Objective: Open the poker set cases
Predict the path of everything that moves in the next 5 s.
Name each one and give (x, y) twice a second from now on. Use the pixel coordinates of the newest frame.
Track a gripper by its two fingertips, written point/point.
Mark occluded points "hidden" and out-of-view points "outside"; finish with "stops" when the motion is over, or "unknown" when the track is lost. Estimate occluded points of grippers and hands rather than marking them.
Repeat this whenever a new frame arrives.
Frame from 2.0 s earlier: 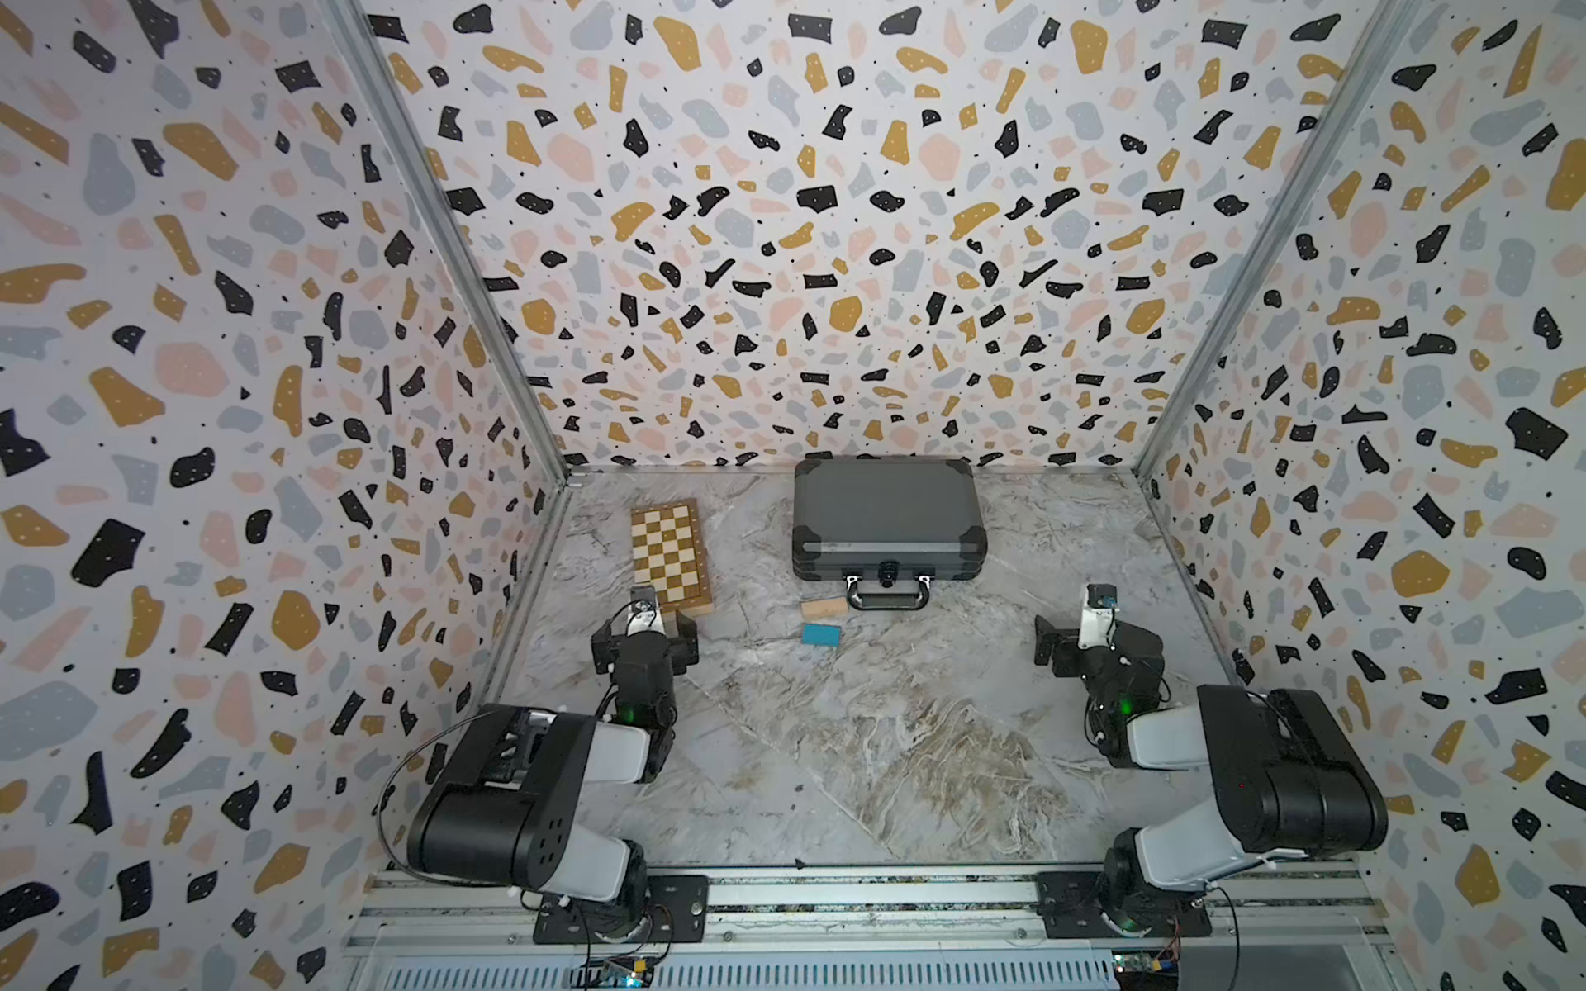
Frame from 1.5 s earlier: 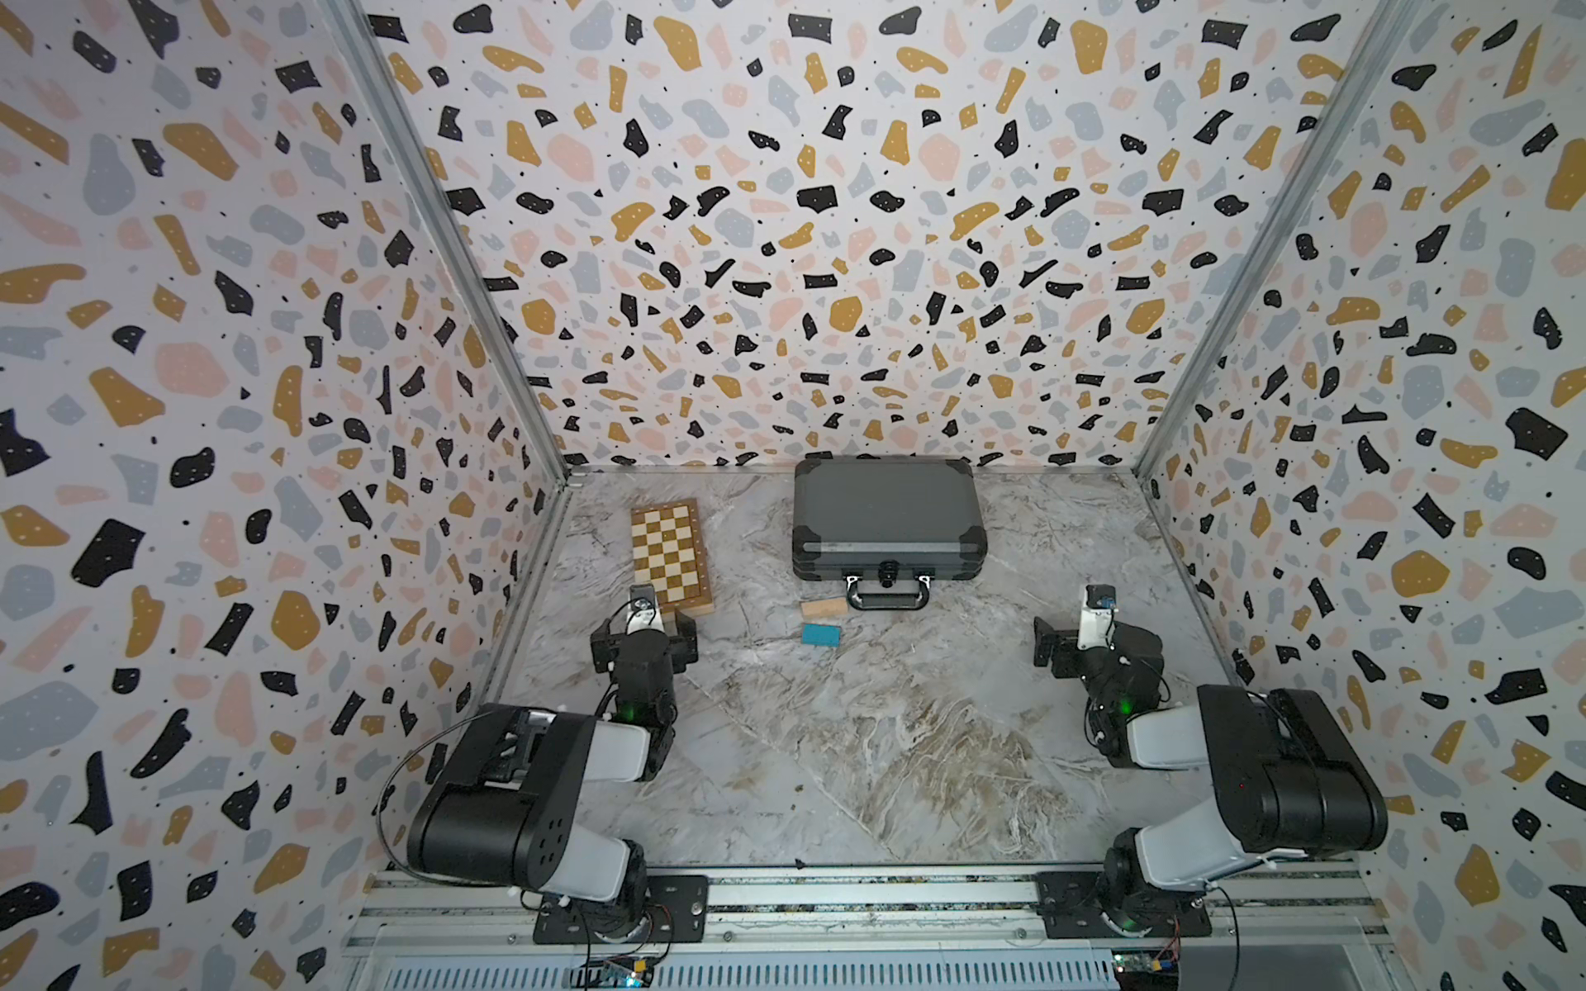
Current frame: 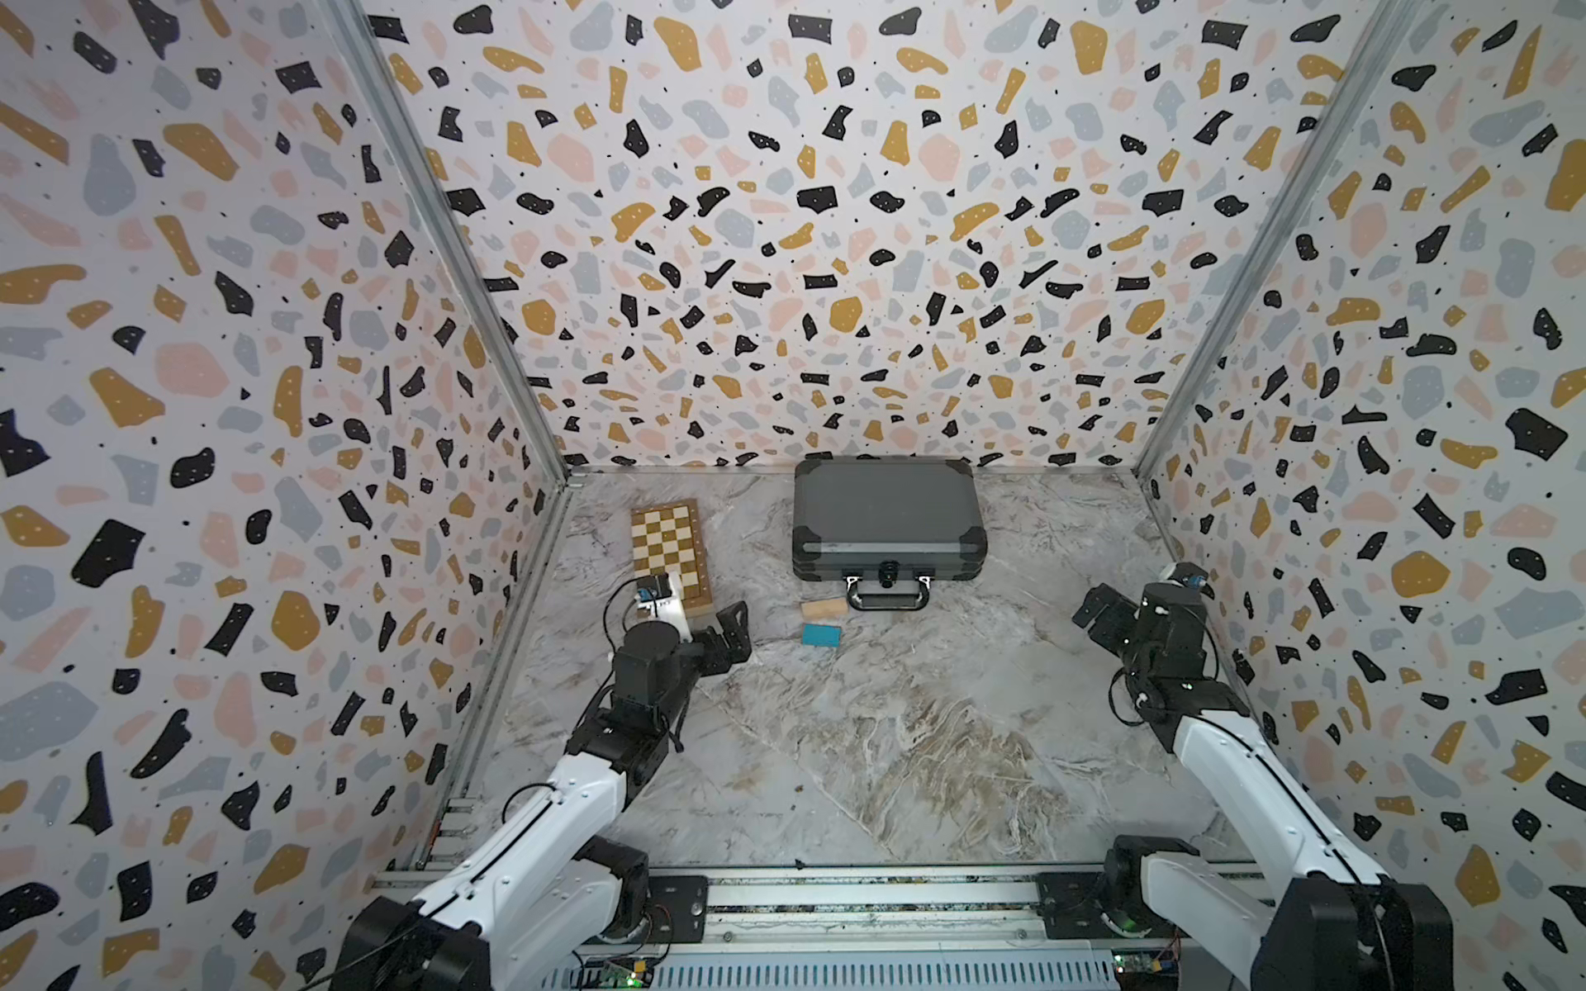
robot's left gripper: (682, 617)/(741, 605) (664, 657)/(719, 628) (690, 662)/(743, 636) (695, 657)/(747, 633) stops
robot's right gripper: (1094, 593)/(1148, 630) (1039, 612)/(1066, 634) (965, 590)/(986, 609) (936, 578)/(955, 594) (920, 572)/(939, 587) (912, 568)/(928, 581) (914, 582)/(929, 594) (916, 581)/(930, 592) (917, 580)/(929, 592) (909, 585)/(931, 600) (903, 580)/(924, 590)

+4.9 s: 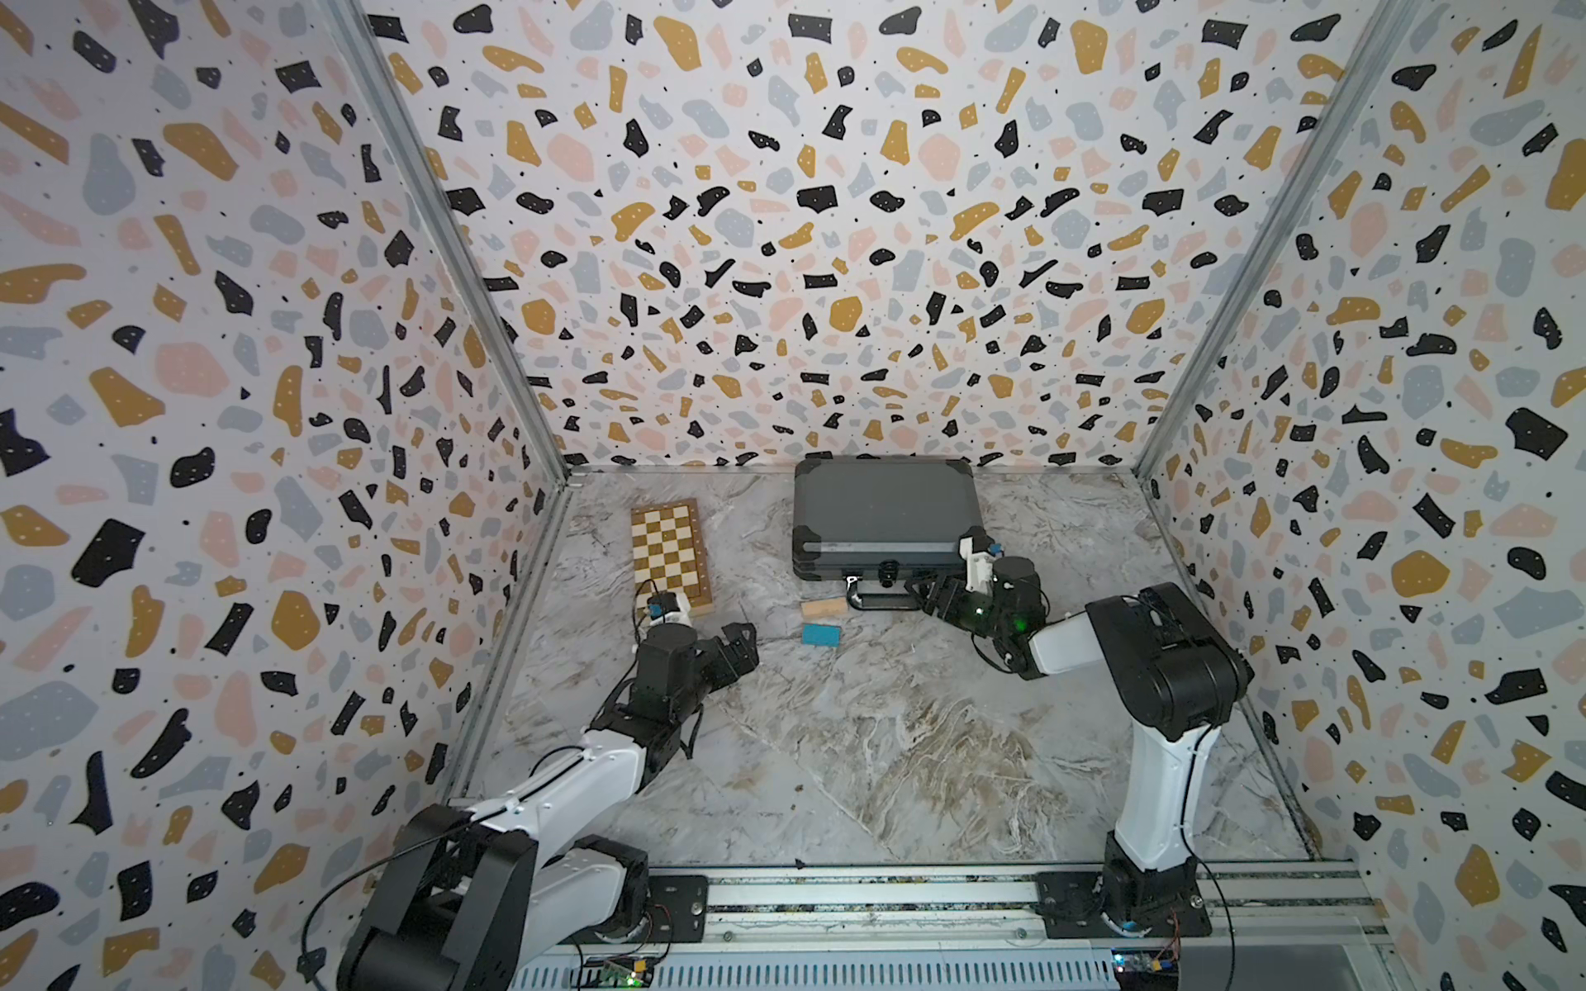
robot's left gripper: (702, 652)/(752, 629) (702, 652)/(752, 629) (702, 651)/(751, 628) (704, 642)/(750, 623) (730, 617)/(772, 608) (770, 558)/(825, 586) (817, 578)/(841, 626) (862, 586)/(873, 623) (874, 589)/(881, 614) (882, 585)/(886, 600) (885, 586)/(886, 598)

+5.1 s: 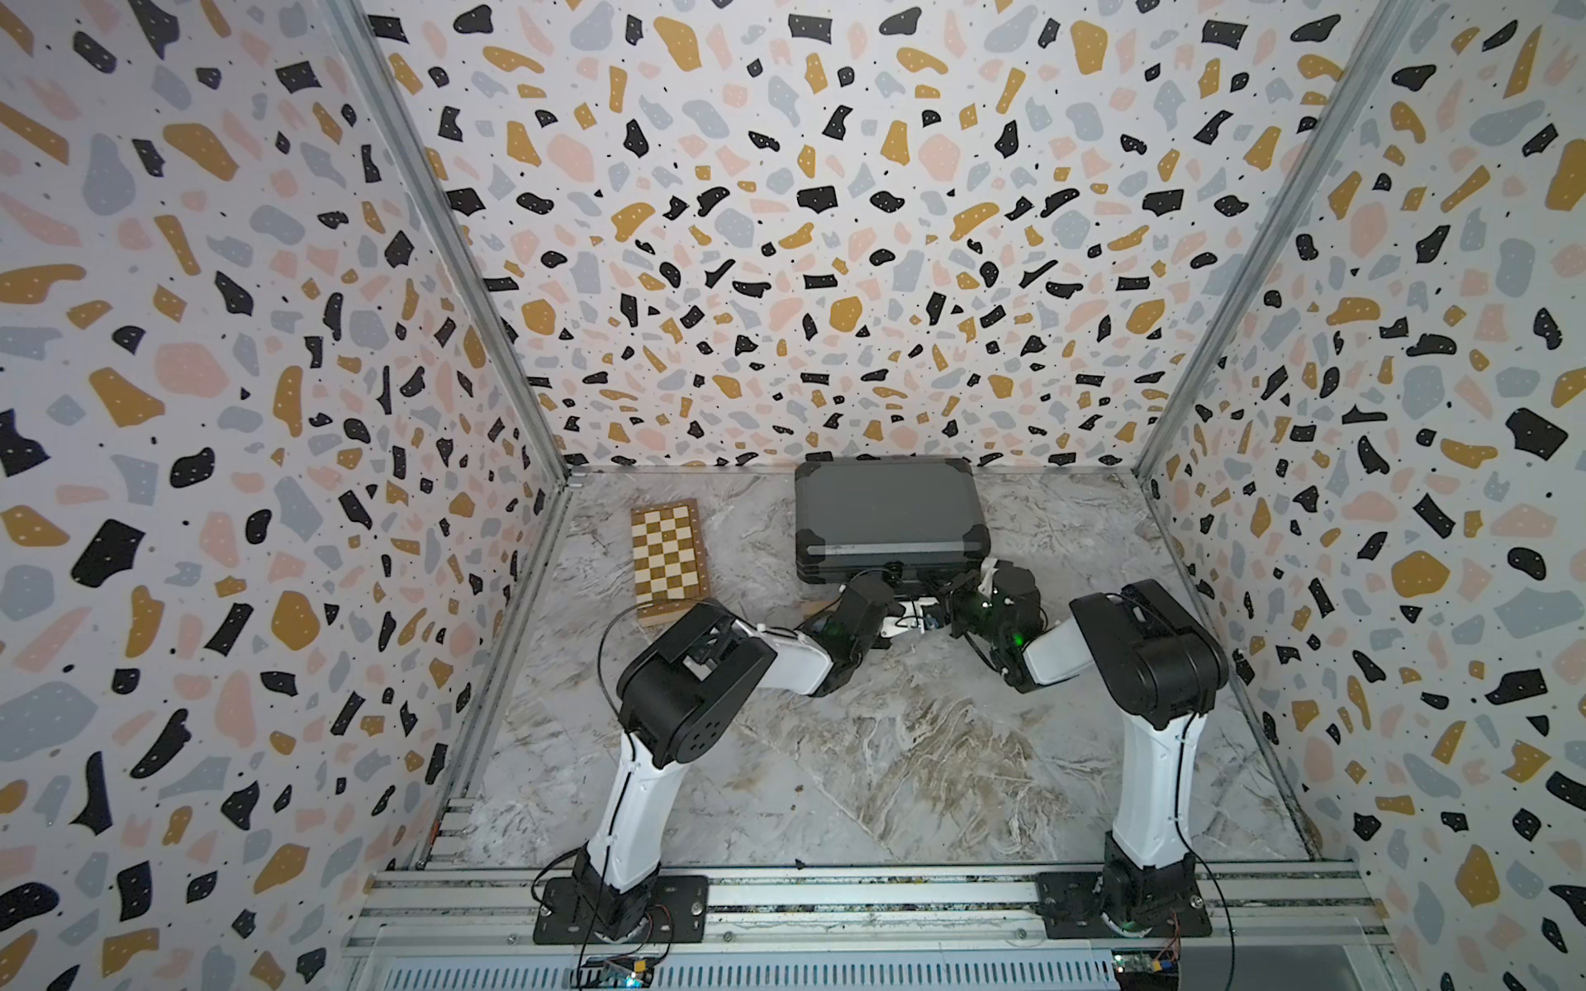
dark grey poker case: (892, 520) (887, 535) (881, 553) (877, 565) stops
robot's left gripper: (886, 586)/(888, 598) (896, 595)/(898, 606) (913, 596)/(918, 605) (923, 593)/(931, 602) (927, 589)/(935, 596) (933, 580)/(942, 586) stops
robot's right gripper: (924, 574)/(926, 582) (987, 560)/(1004, 593) (1037, 601)/(1073, 641) (1018, 596)/(1034, 625) (979, 595)/(984, 619) (961, 592)/(962, 613) (952, 585)/(952, 602) stops

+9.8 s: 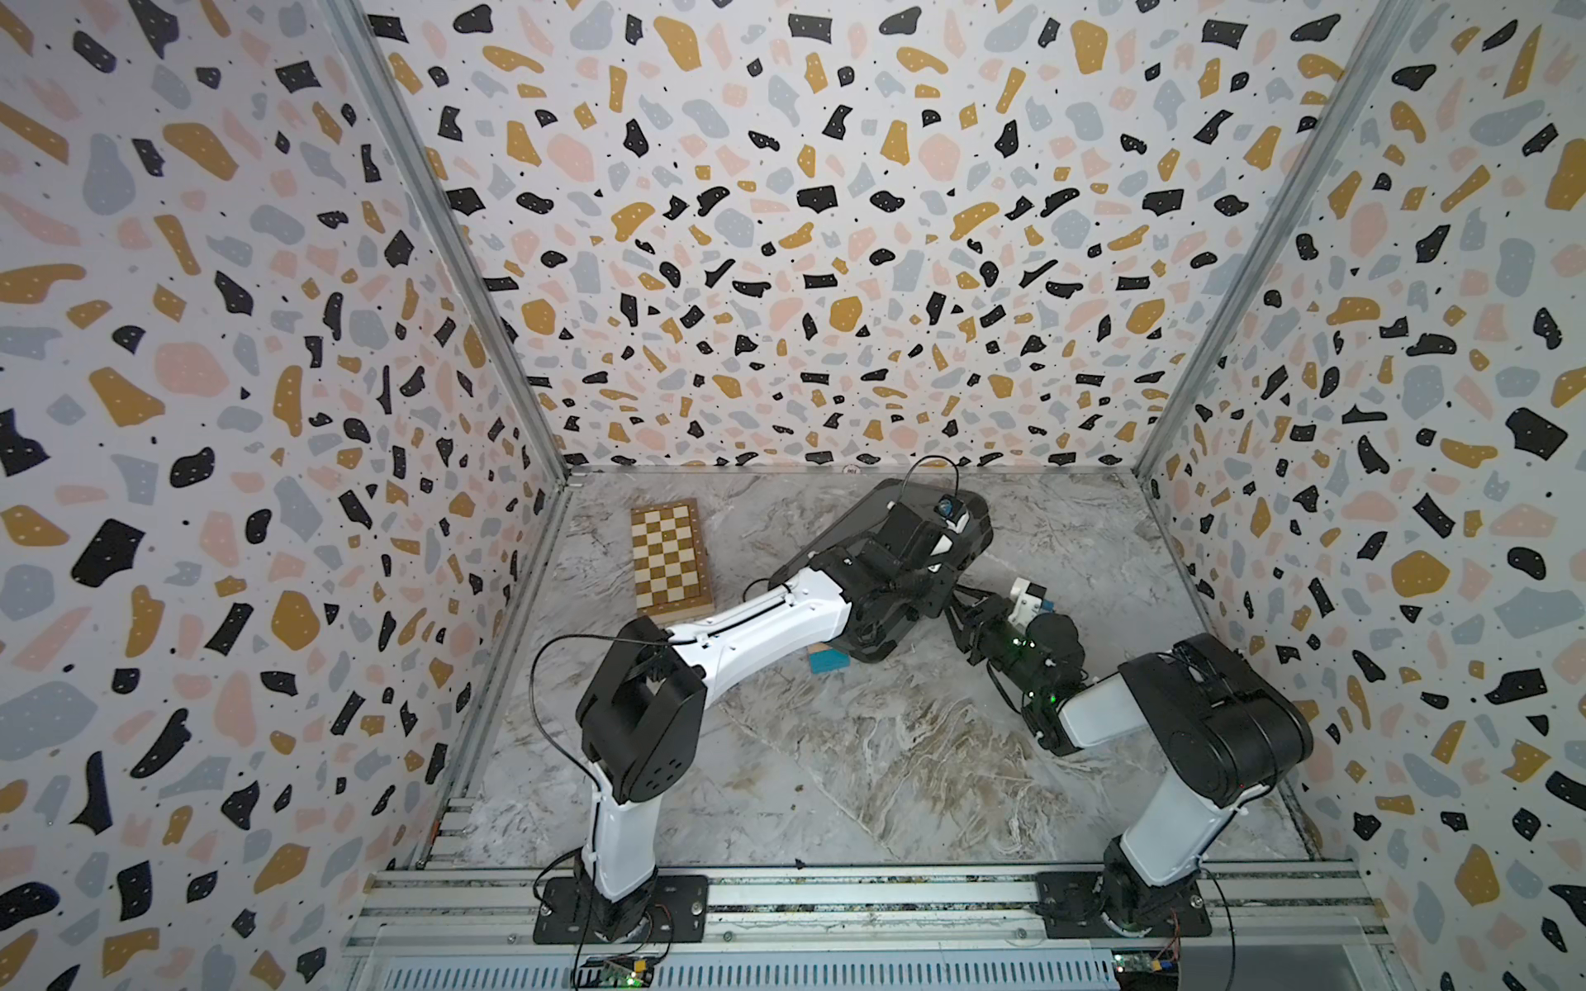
robot's left gripper: (938, 567)/(948, 573) (936, 565)/(946, 571) (934, 578)/(943, 583) (924, 609)/(933, 615) (916, 579)/(944, 597) (789, 535)/(839, 536) (745, 589)/(780, 565) (756, 590)/(779, 560) (757, 593)/(775, 562) (751, 609)/(773, 571) (751, 614)/(771, 575)
robot's right gripper: (945, 584)/(943, 599) (955, 574)/(953, 586) (982, 572)/(979, 589) (1035, 584)/(1045, 606) (1023, 583)/(1037, 606) (1003, 579)/(1021, 605) (996, 555)/(1013, 589) (994, 568)/(996, 605) (969, 594)/(970, 630) (955, 589)/(956, 622) (978, 577)/(981, 611)

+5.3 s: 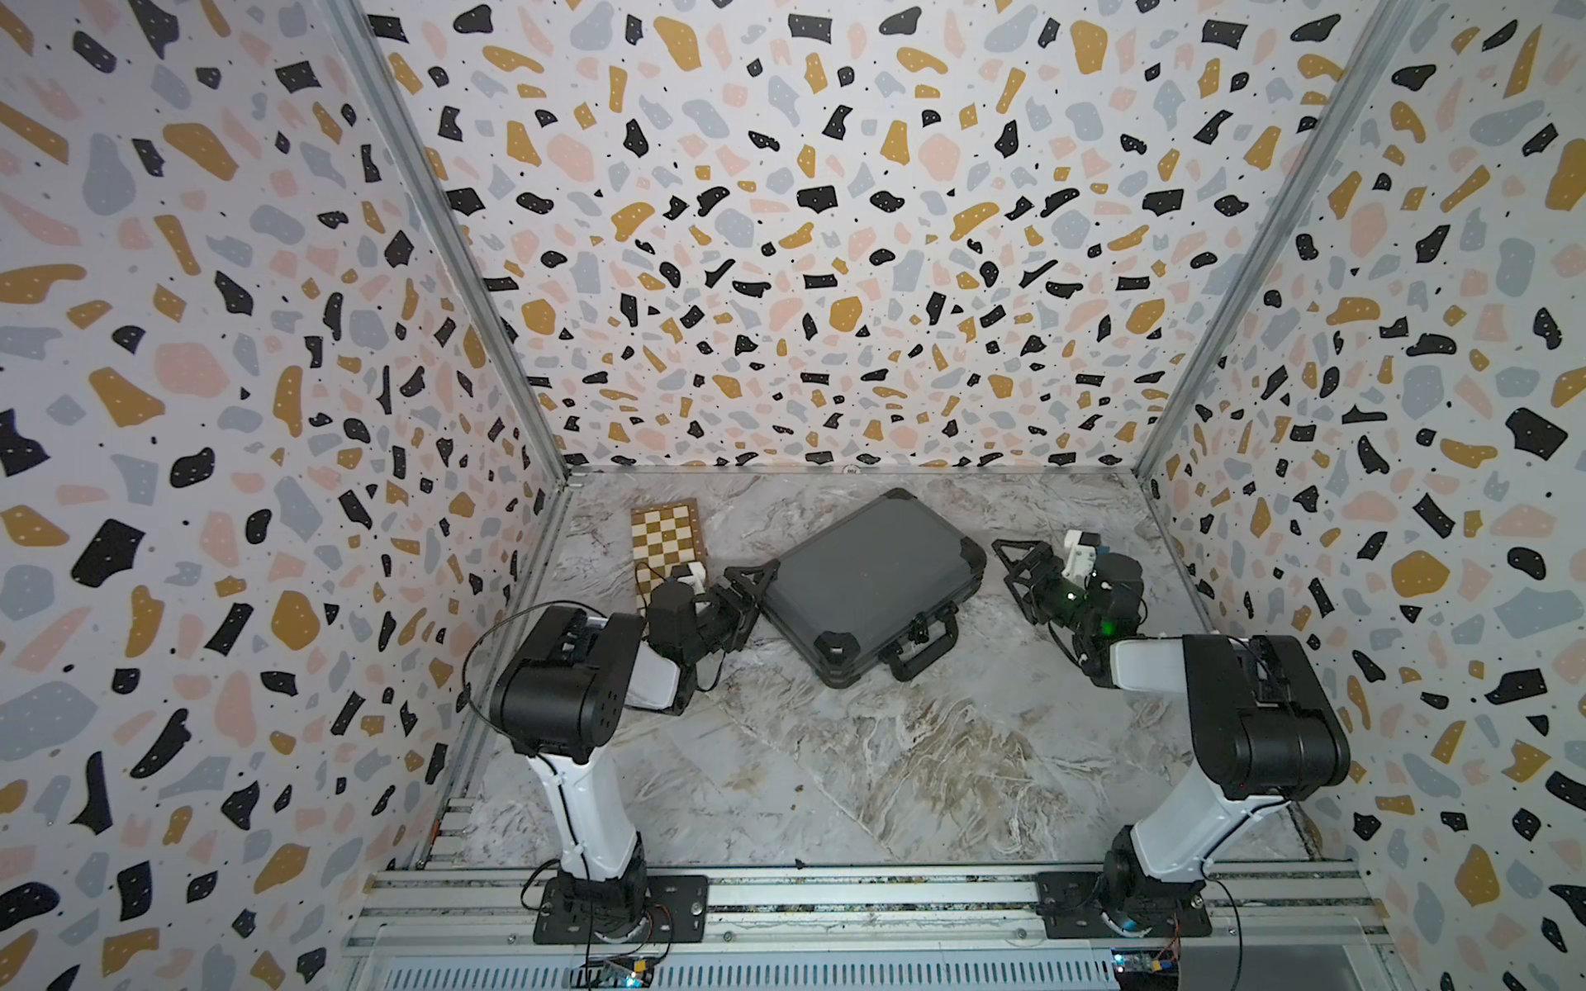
dark grey poker case: (872, 585) (880, 582) (888, 579) (897, 575) (897, 575) (900, 574) (911, 570) (928, 562) (941, 554) stops
robot's left gripper: (758, 611)/(772, 572) (758, 611)/(766, 573) (765, 599)/(771, 558) (793, 533)/(802, 492) (764, 565)/(784, 523) (774, 617)/(788, 572) (798, 604)/(808, 558) (826, 568)/(840, 523) (846, 546)/(864, 503) (749, 548)/(788, 513) (723, 603)/(771, 572)
robot's right gripper: (997, 543)/(1007, 577) (1001, 537)/(1014, 573) (996, 533)/(1008, 569) (997, 534)/(1007, 570) (1015, 540)/(1031, 577) (1016, 558)/(1035, 596) (1015, 561)/(1034, 599) (1015, 563)/(1034, 601) (1017, 566)/(1040, 603) (1010, 590)/(1038, 620) (976, 594)/(1007, 616)

